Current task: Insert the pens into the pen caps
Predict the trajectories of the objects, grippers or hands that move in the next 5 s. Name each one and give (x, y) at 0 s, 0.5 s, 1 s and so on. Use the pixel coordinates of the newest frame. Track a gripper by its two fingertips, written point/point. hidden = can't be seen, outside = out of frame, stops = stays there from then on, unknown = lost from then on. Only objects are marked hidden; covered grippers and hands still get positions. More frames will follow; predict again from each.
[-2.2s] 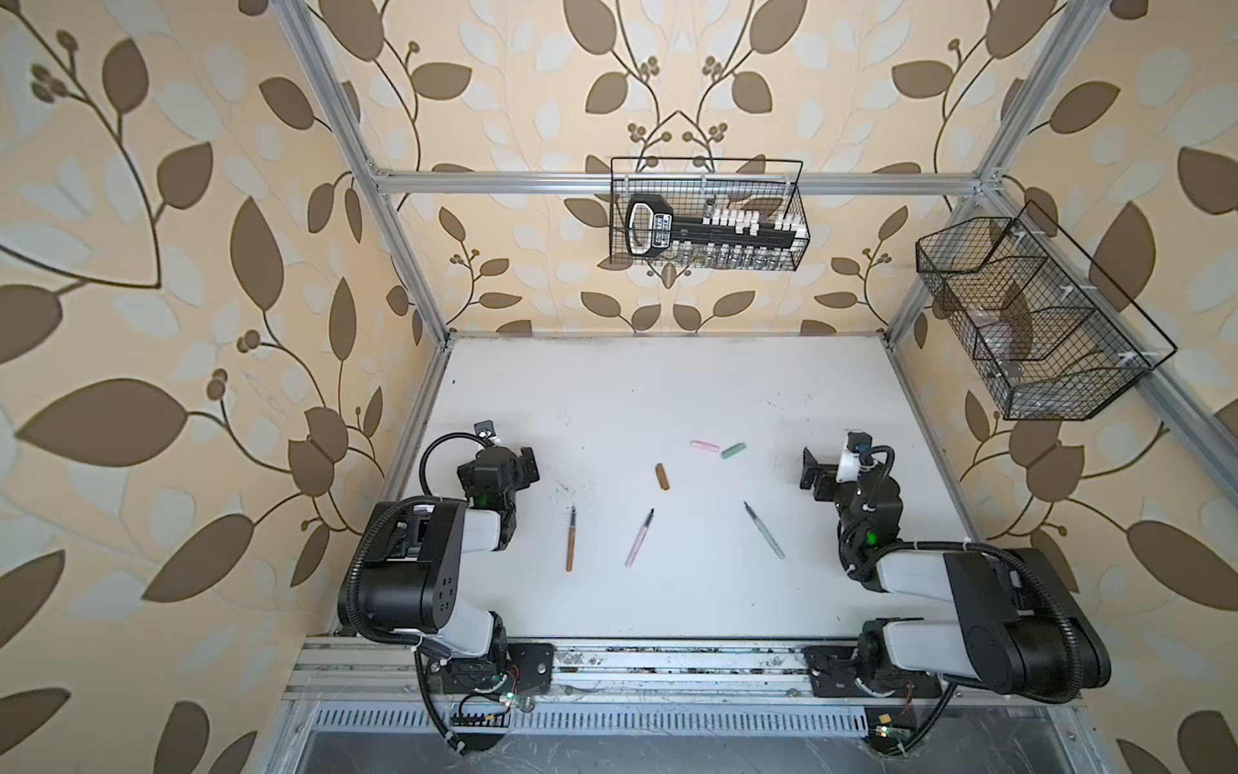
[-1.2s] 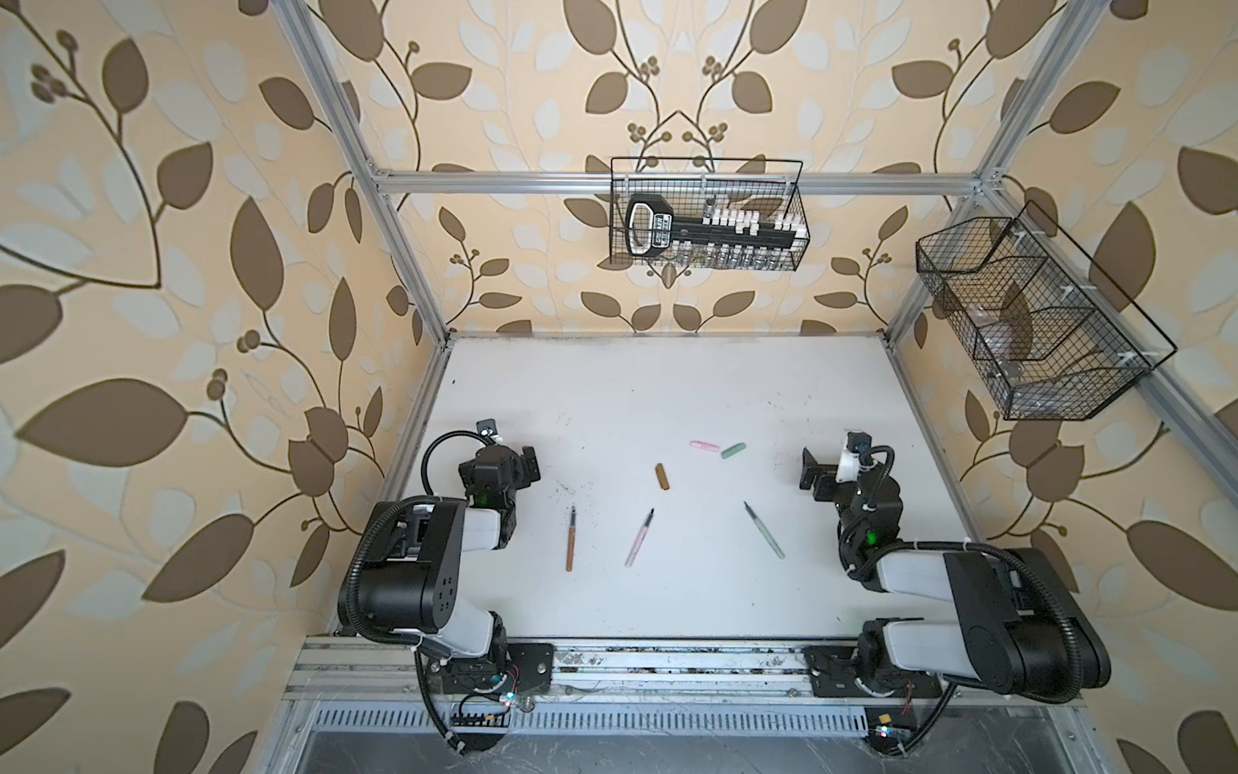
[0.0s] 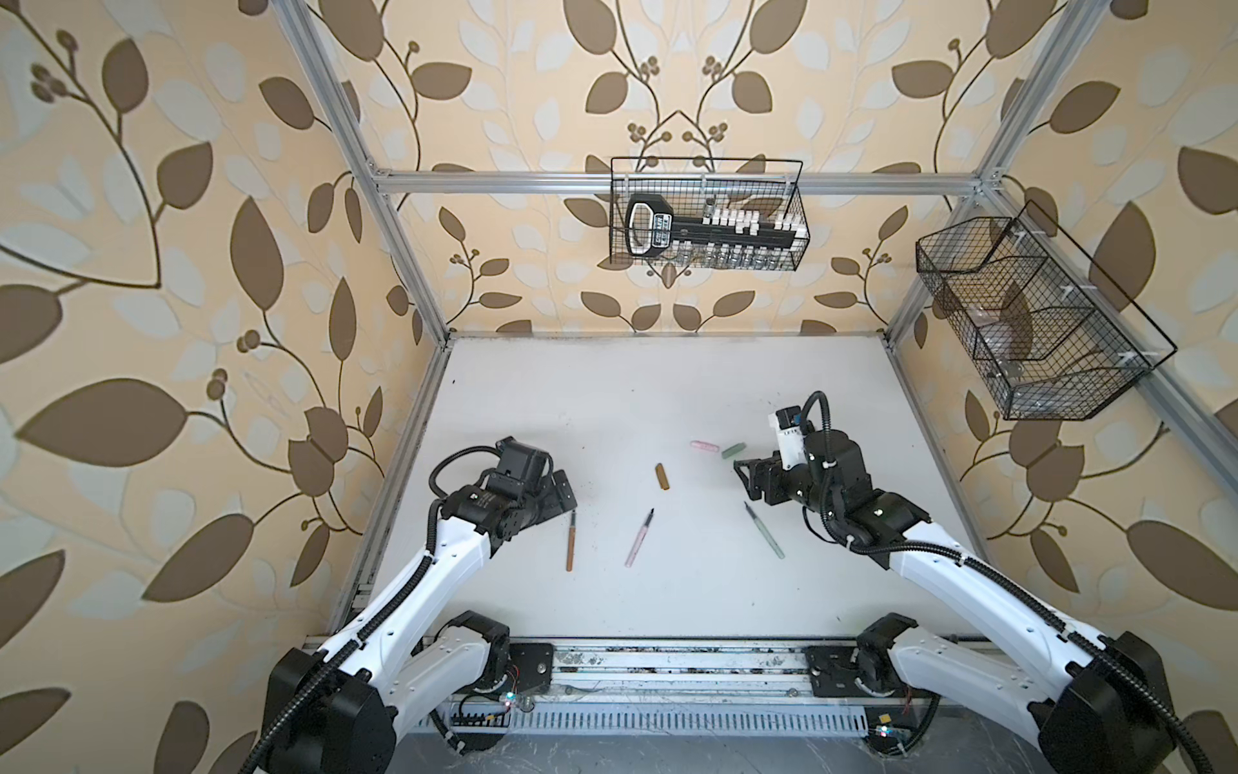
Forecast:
orange-brown pen: (571, 538) (571, 538) (571, 538) (571, 538) (575, 538) (581, 537) (599, 522) (642, 488) (651, 491) stops
robot's left gripper: (520, 512)/(567, 492) (543, 555)/(575, 542) (551, 562)/(574, 556) (556, 555)/(580, 552) (567, 553)/(579, 552) (579, 552)/(583, 552) (590, 539)/(594, 539) (641, 505)/(645, 505) (650, 504)/(653, 505) stops
robot's right gripper: (736, 465)/(773, 456) (723, 484)/(756, 476) (717, 488)/(749, 482) (716, 490)/(748, 484) (714, 490)/(746, 484) (712, 490)/(744, 485) (699, 489)/(728, 484) (673, 488)/(696, 483) (656, 489)/(673, 488) (649, 476)/(660, 476) (650, 470)/(652, 470)

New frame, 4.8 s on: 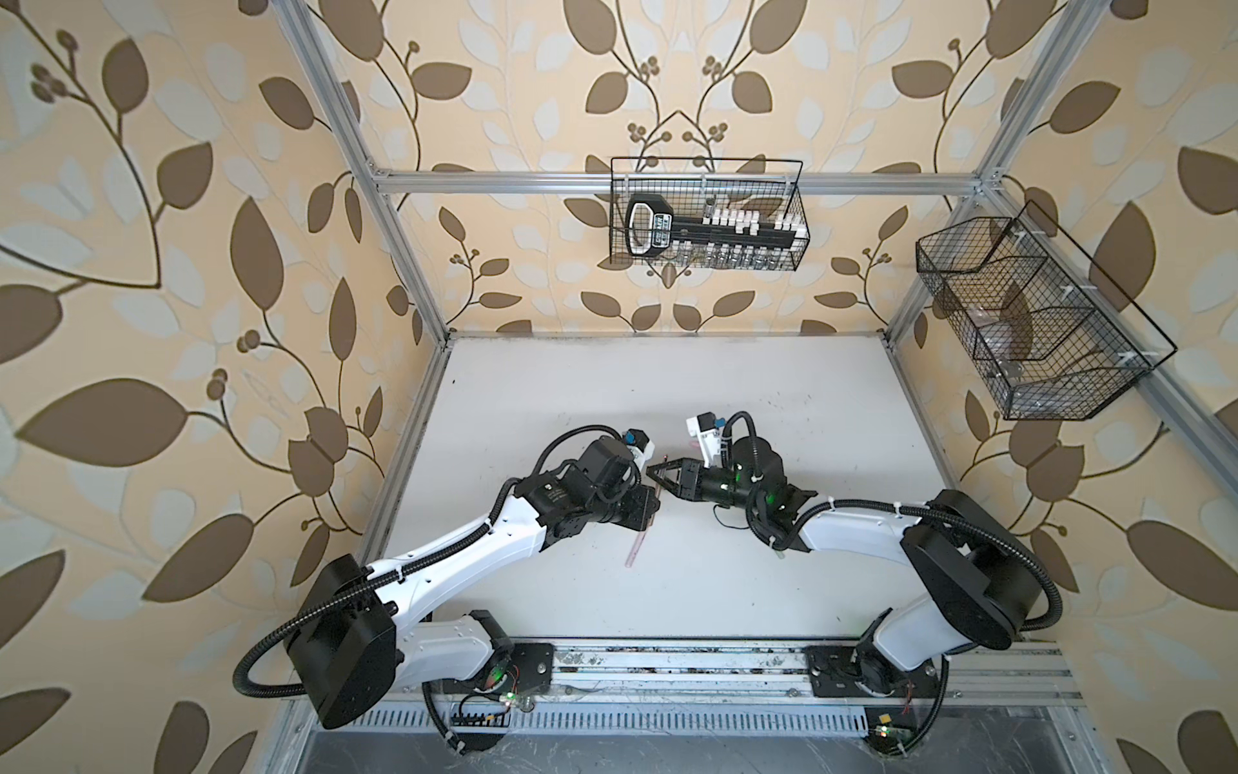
orange-brown pen: (654, 491) (655, 486) (657, 483) (658, 482) (658, 482) (662, 476) (658, 459) (623, 456) (605, 467) stops
robot's left gripper: (653, 505)/(657, 506) (642, 500)/(665, 507) (657, 493)/(680, 501) (664, 495)/(681, 500) (667, 497)/(679, 501) (671, 496)/(675, 498) (658, 481)/(662, 483) (624, 471)/(629, 474) (609, 485)/(613, 488) stops
robot's right gripper: (648, 471)/(655, 471) (653, 465)/(654, 465) (669, 452)/(670, 453) (665, 452)/(666, 453) (665, 451)/(665, 452) (666, 451)/(667, 451) (693, 461)/(710, 456) (681, 480)/(701, 476) (653, 475)/(667, 467) stops

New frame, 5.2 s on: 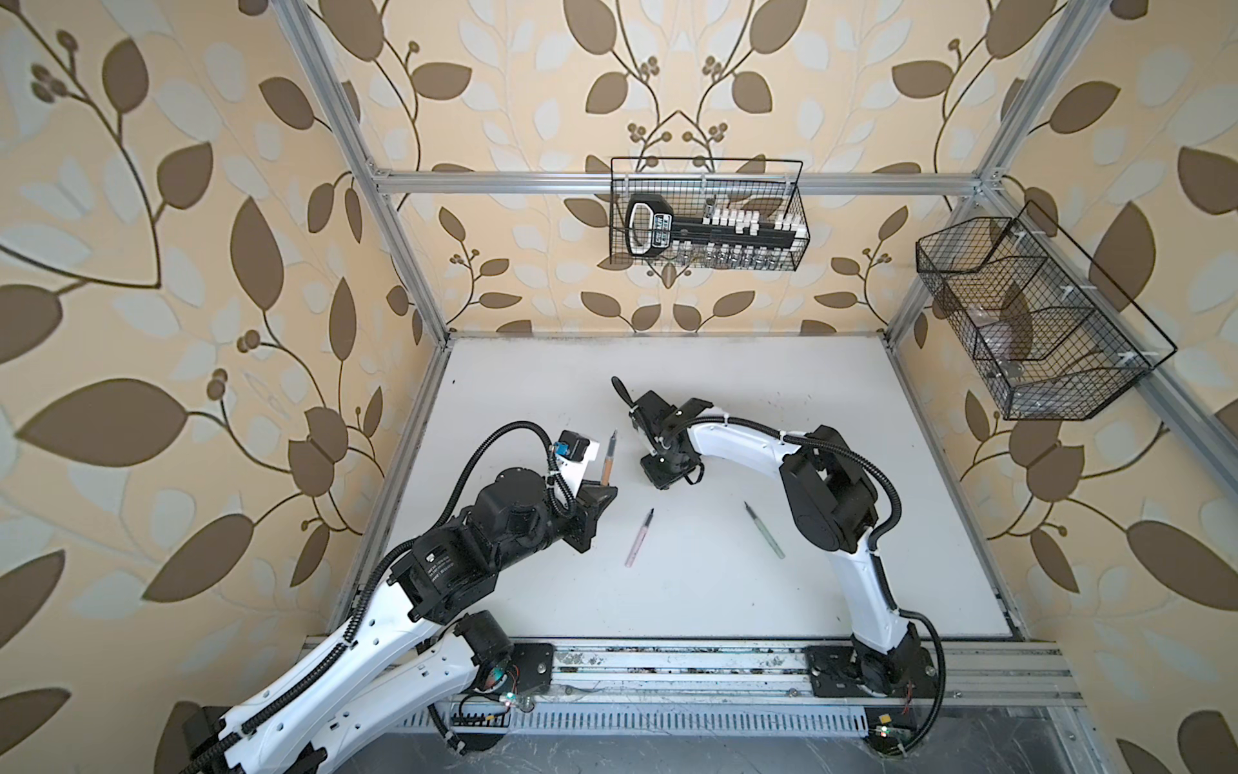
orange-brown pen: (606, 470) (607, 470) (609, 470) (609, 470) (622, 474) (634, 477) (642, 478) (650, 479) (655, 482) (657, 486) (664, 495)
orange-brown pen cap: hidden hidden (663, 475) (670, 476) (683, 468) (691, 457) (692, 445) (694, 433) (690, 426) (687, 421) (693, 415)
robot's left gripper: (610, 489)/(615, 491) (611, 489)/(616, 492) (613, 489)/(617, 492) (613, 489)/(617, 492) (620, 489)/(625, 492) (637, 493)/(642, 496) (642, 496)/(647, 499) (653, 500)/(656, 503) (655, 499)/(659, 503) (656, 507)/(659, 511) (670, 515)/(672, 519)
robot's right gripper: (656, 482)/(671, 474) (658, 480)/(669, 473) (657, 476)/(666, 470) (662, 476)/(667, 472) (670, 467)/(674, 465) (693, 451)/(696, 450) (689, 438)/(691, 437) (696, 425)/(698, 424) (689, 419)/(690, 418) (703, 405)/(704, 404) (688, 413)/(688, 412)

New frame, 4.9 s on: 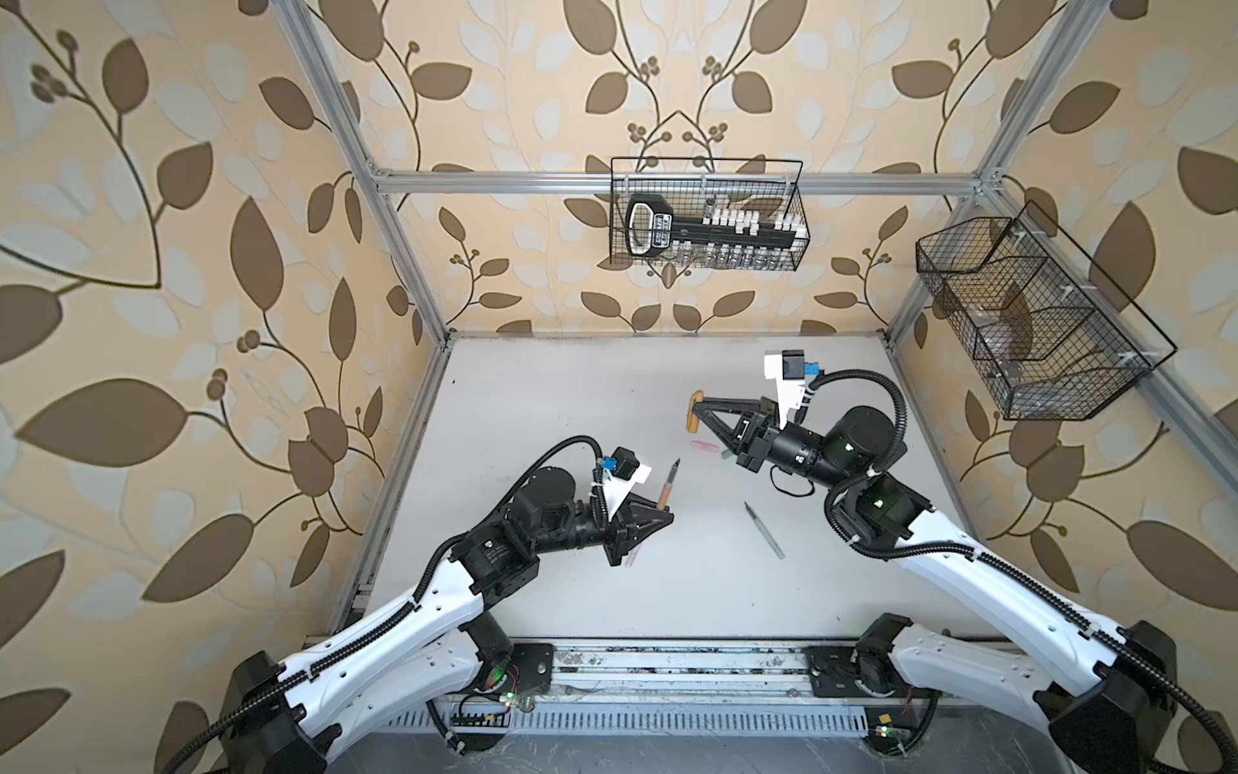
orange-brown pen cap: (694, 412) (686, 425) (682, 436) (679, 441) (681, 443) (683, 441) (684, 441) (683, 441) (681, 441) (677, 433) (720, 397)
robot's right gripper: (697, 406)/(697, 404) (687, 420)/(688, 418) (684, 429)/(684, 427) (682, 436)/(682, 434) (682, 438)/(683, 436) (683, 437)/(683, 435) (686, 439)/(687, 437) (688, 440)/(689, 438) (685, 436)/(685, 435) (680, 430)/(681, 428) (720, 391)/(722, 390)

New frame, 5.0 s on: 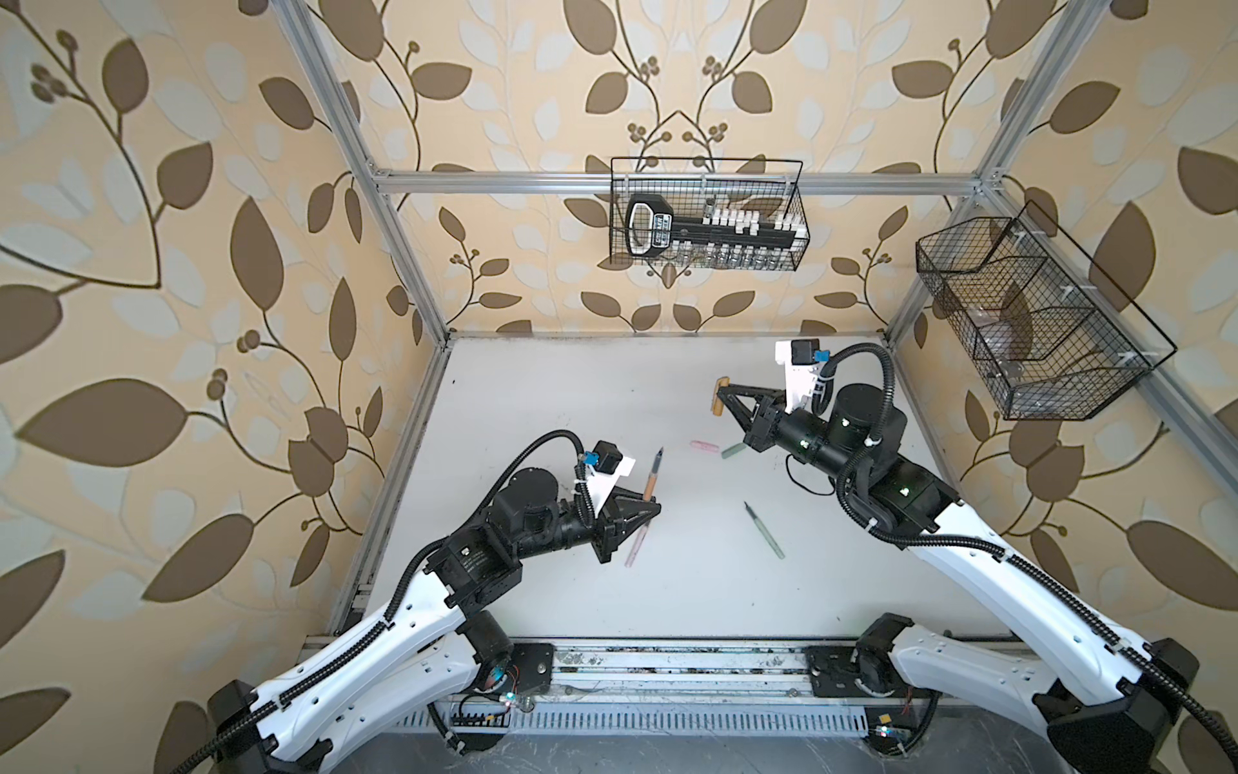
orange-brown pen cap: (720, 397) (722, 477) (715, 517) (712, 517) (712, 517) (712, 517) (712, 517) (712, 516) (708, 498) (704, 452) (700, 419)
robot's right gripper: (720, 391)/(722, 390) (717, 480)/(719, 479) (714, 513)/(717, 512) (701, 504)/(712, 501) (706, 514)/(719, 509) (706, 517)/(719, 511) (707, 517)/(718, 512) (706, 517)/(713, 514) (709, 507)/(712, 506) (702, 446)/(704, 446) (703, 416)/(704, 415)

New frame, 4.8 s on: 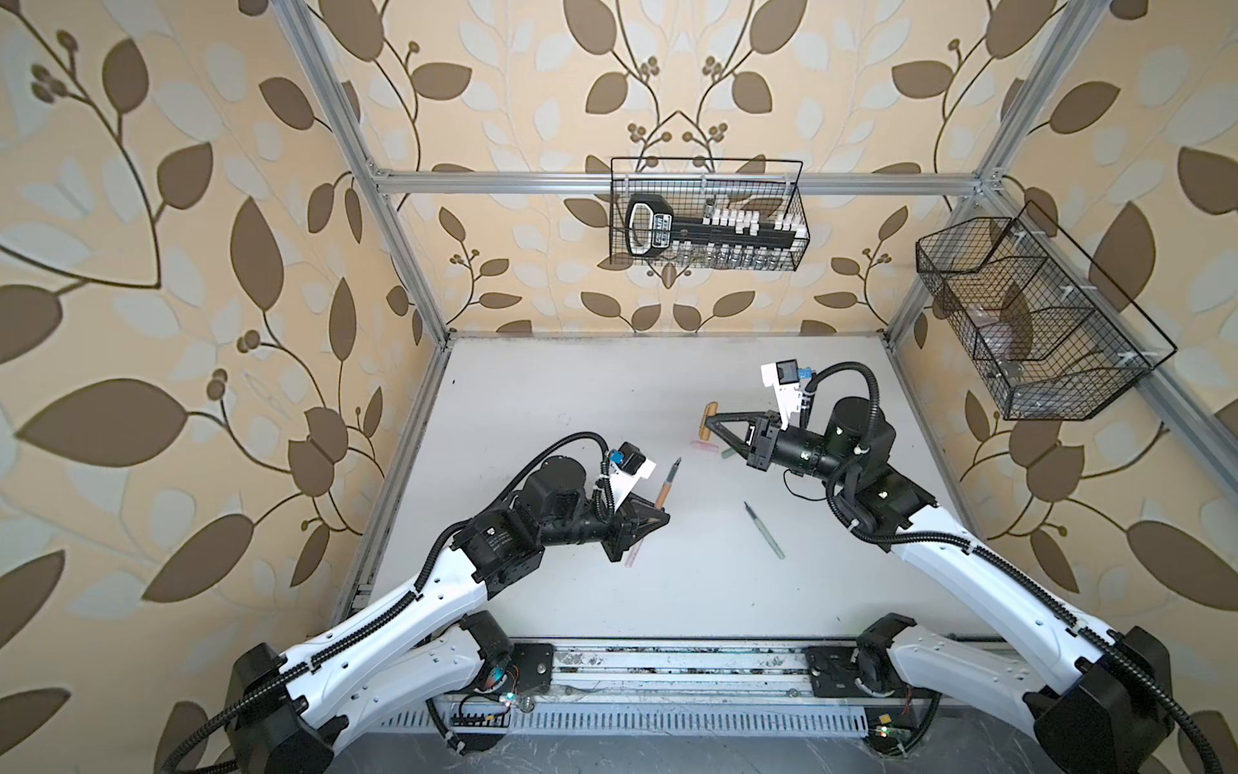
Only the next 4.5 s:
robot's right gripper: (708, 421)/(709, 420) (693, 420)/(694, 419) (687, 427)/(688, 426) (684, 432)/(685, 431) (682, 438)/(683, 437) (692, 426)/(693, 425) (694, 430)/(695, 429) stops

